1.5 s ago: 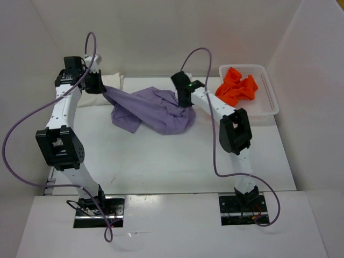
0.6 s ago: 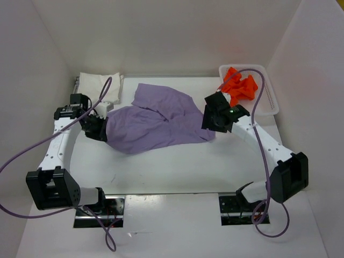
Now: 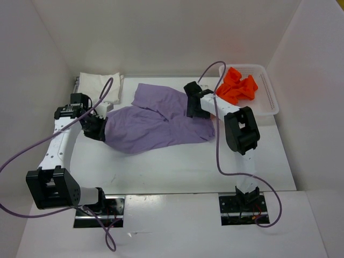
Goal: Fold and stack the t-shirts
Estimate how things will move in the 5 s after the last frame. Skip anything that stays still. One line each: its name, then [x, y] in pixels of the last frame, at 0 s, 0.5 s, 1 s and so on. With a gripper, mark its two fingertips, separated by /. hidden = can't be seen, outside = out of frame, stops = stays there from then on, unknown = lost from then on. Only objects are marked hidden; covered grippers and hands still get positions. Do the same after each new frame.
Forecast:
purple t-shirt: [159, 120] [159, 120] [159, 120] [158, 119] [154, 112] [152, 104] [163, 89] [149, 104] [141, 114] [141, 117] [149, 121]
robot's left gripper: [105, 140]/[105, 140] [104, 140]/[104, 140] [103, 140]/[103, 140] [103, 140]/[103, 140] [103, 140]/[103, 140] [93, 87]/[93, 87] [80, 72]/[80, 72] [80, 106]/[80, 106] [31, 73]/[31, 73] [19, 48]/[19, 48] [67, 57]/[67, 57]
robot's right gripper: [193, 117]/[205, 118] [191, 113]/[201, 113] [196, 116]/[202, 116] [197, 115]/[199, 115] [200, 117]/[200, 117] [209, 70]/[209, 70] [251, 67]/[251, 67] [236, 95]/[236, 95] [273, 65]/[273, 65] [266, 49]/[266, 49] [225, 53]/[225, 53]

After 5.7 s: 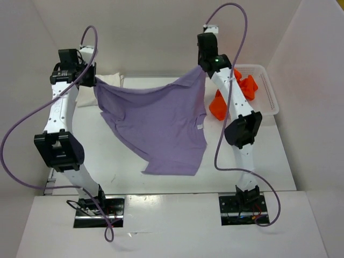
purple t-shirt: [159, 121] [146, 82] [148, 94] [150, 106] [153, 113] [156, 108] [159, 103] [143, 81] [141, 101] [154, 109] [153, 112]
robot's left gripper: [96, 80]/[96, 80] [60, 37]/[60, 37] [31, 49]/[31, 49] [42, 36]/[42, 36] [75, 67]/[75, 67] [95, 81]/[95, 81] [97, 74]/[97, 74] [45, 37]/[45, 37] [43, 43]/[43, 43] [74, 53]/[74, 53] [95, 62]/[96, 62]
robot's right gripper: [206, 57]/[206, 57] [234, 27]/[234, 27] [270, 32]/[270, 32] [278, 29]/[278, 29] [200, 46]/[200, 46] [215, 52]/[215, 52] [217, 51]/[217, 51] [257, 23]/[257, 23] [257, 30]/[257, 30] [228, 35]/[228, 35] [209, 57]/[211, 57]

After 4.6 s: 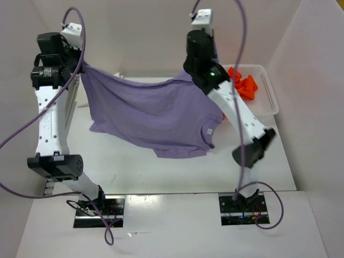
purple t-shirt: [154, 112] [153, 112] [153, 112] [153, 112] [153, 112] [151, 112] [145, 110] [140, 109] stops
robot's left gripper: [81, 61]/[81, 61] [90, 61]/[105, 63] [72, 83]/[91, 85] [77, 127]/[92, 127] [85, 126]/[94, 125] [89, 128]/[89, 128] [84, 119]/[84, 119] [90, 118]/[90, 118] stops
robot's right gripper: [213, 40]/[213, 40] [203, 53]/[218, 53] [195, 58]/[215, 57] [190, 126]/[206, 125] [197, 130]/[213, 132] [199, 140]/[204, 141] [193, 112]/[193, 112] [166, 96]/[180, 95] [188, 111]/[201, 109] [171, 138]/[179, 136] [170, 137]/[179, 135]

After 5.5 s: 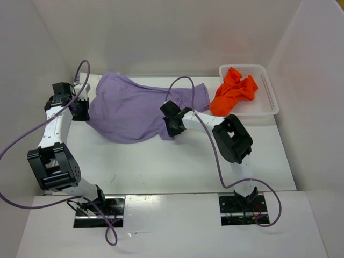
purple t-shirt: [141, 109] [147, 117] [148, 117] [148, 117] [154, 92] [158, 107] [157, 127] [154, 129] [156, 92] [152, 90] [148, 87]
robot's left gripper: [89, 118]/[89, 118] [88, 118]/[88, 118] [88, 118]/[88, 118] [86, 117]/[86, 117] [73, 75]/[73, 75] [73, 101]/[73, 101] [86, 153]/[86, 153] [78, 100]/[78, 100] [66, 87]/[66, 87] [74, 135]/[74, 135] [80, 153]/[80, 153]
robot's right gripper: [173, 135]/[173, 135] [170, 171]/[180, 165] [193, 147]/[207, 147] [195, 156]/[196, 155] [211, 78]/[211, 78] [229, 105]/[229, 105] [221, 149]/[221, 149] [212, 99]/[212, 99] [229, 80]/[229, 80] [227, 138]/[227, 138] [217, 156]/[217, 156]

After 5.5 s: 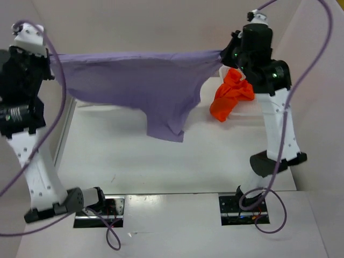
purple t-shirt: [144, 85] [147, 107] [152, 137] [153, 136] [154, 130] [154, 129] [154, 129] [153, 129] [153, 129] [153, 133] [155, 141]
robot's left gripper: [46, 53]/[46, 53] [71, 109]/[71, 109] [82, 160]/[82, 160] [80, 154]/[80, 154] [86, 141]/[86, 141] [88, 142]/[88, 142] [85, 128]/[90, 129] [80, 150]/[93, 152] [86, 153]/[90, 154] [83, 155]/[83, 155] [76, 164]/[76, 164]
robot's right gripper: [222, 53]/[222, 53] [208, 116]/[208, 116] [212, 166]/[212, 166] [213, 154]/[213, 154] [211, 127]/[211, 127] [210, 130]/[210, 130] [203, 113]/[212, 114] [210, 138]/[223, 141] [204, 151]/[217, 153] [208, 153]/[208, 153] [214, 157]/[214, 157]

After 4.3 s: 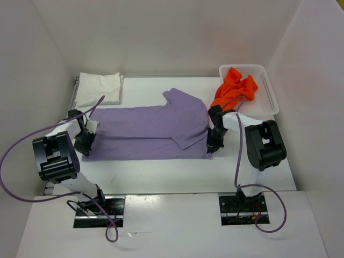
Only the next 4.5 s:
purple t-shirt: [153, 130] [154, 137] [155, 145] [156, 147] stops
robot's left gripper: [88, 155]/[88, 155] [78, 158]/[78, 158] [65, 165]/[79, 172] [69, 129]/[85, 133] [80, 121]/[95, 120] [89, 121]/[101, 120] [94, 118]/[100, 118] [88, 122]/[102, 121] [98, 122]/[98, 122] [93, 125]/[93, 125]
robot's right gripper: [208, 154]/[208, 154] [212, 154]/[212, 154] [211, 160]/[220, 162] [181, 111]/[194, 110] [178, 102]/[190, 102] [175, 106]/[184, 105] [181, 108]/[181, 108] [181, 108]/[181, 108] [182, 106]/[182, 106] [190, 121]/[190, 121]

